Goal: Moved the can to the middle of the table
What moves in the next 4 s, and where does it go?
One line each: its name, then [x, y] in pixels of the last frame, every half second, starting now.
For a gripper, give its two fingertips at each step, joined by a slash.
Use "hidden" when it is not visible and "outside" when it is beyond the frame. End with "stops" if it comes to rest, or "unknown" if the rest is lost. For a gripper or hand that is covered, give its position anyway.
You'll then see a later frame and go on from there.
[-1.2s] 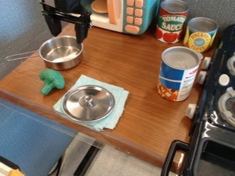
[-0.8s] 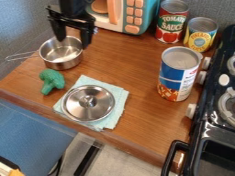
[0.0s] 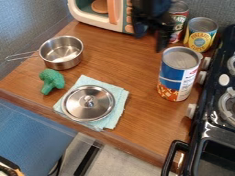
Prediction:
blue and white can: [178, 74] [178, 74] [178, 74] [174, 71] [161, 63] [141, 52] [124, 45] [111, 42] [111, 42]
black robot gripper: [138, 38]/[158, 52] [197, 48]/[220, 64] [203, 67]/[227, 86] [194, 74]/[217, 93] [177, 67]/[199, 83] [154, 53]/[176, 67] [136, 45]/[158, 57] [125, 39]/[146, 50] [127, 36]/[149, 46]

